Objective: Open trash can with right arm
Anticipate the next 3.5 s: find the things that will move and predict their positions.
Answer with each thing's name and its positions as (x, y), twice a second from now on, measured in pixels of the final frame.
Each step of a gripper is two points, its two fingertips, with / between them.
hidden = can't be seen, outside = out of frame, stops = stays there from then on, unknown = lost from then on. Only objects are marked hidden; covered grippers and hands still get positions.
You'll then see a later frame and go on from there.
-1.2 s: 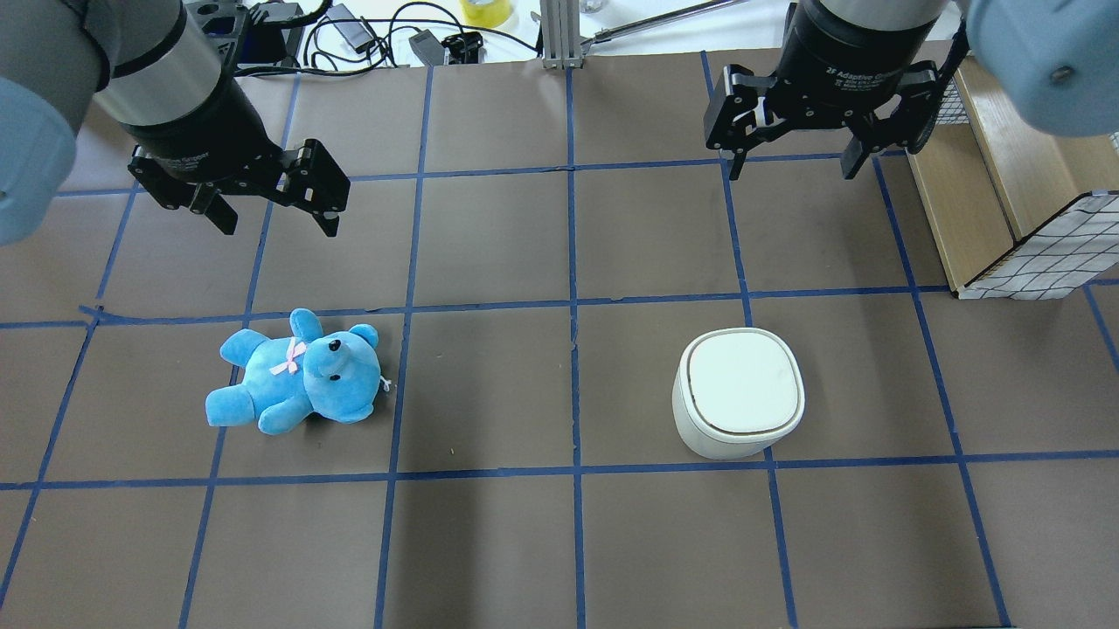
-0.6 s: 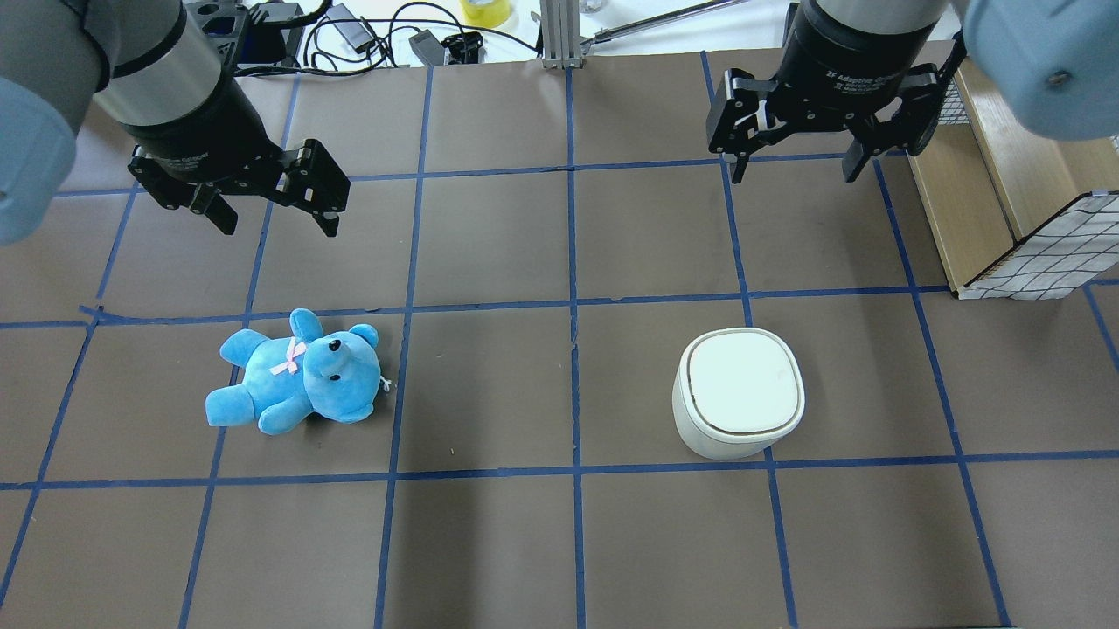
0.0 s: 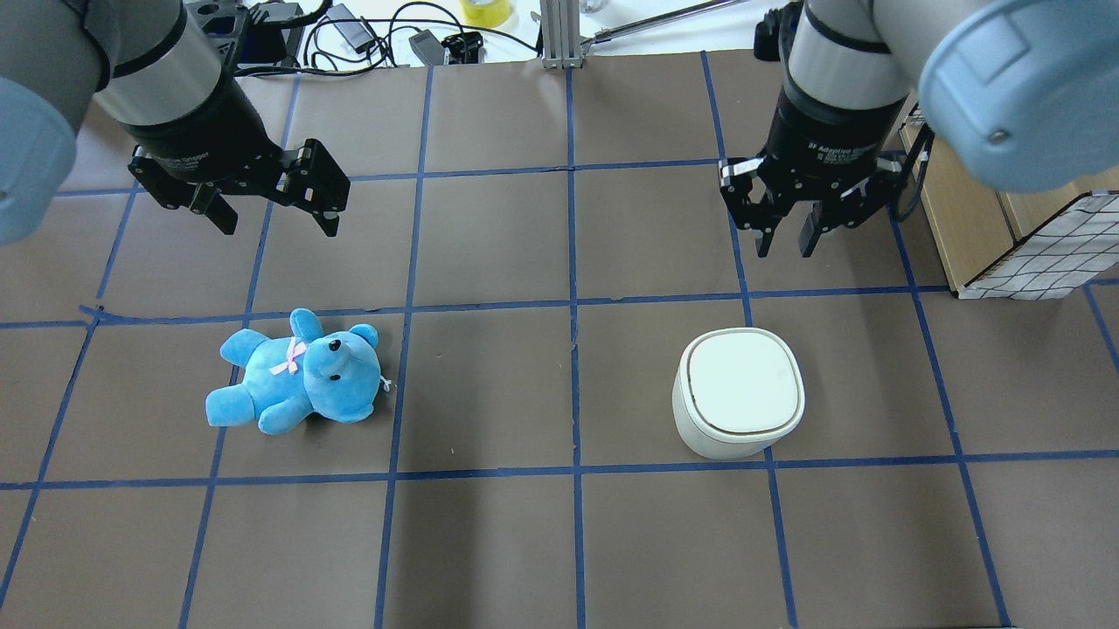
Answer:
robot's right gripper: (760, 253)/(805, 253) (763, 343)/(763, 343) (754, 379)/(754, 379) (752, 374)/(752, 374) (750, 380)/(750, 380) (749, 384)/(750, 384) (752, 370)/(758, 371) (746, 291)/(826, 292)

